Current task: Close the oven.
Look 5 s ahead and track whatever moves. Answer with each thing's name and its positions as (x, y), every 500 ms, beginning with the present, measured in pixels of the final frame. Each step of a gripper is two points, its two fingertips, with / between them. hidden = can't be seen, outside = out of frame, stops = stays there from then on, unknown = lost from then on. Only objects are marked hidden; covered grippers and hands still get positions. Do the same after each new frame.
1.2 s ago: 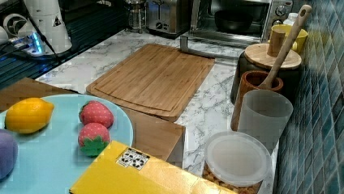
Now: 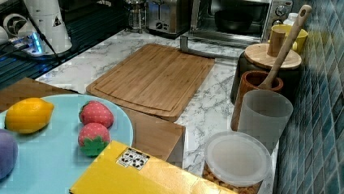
robot gripper: outside outside (201, 57)/(207, 59) (207, 55)/(214, 57) (214, 52)/(221, 53) (216, 48)/(222, 49) (215, 48)/(220, 50) (213, 49)/(218, 50) (212, 49)/(217, 50) outside outside

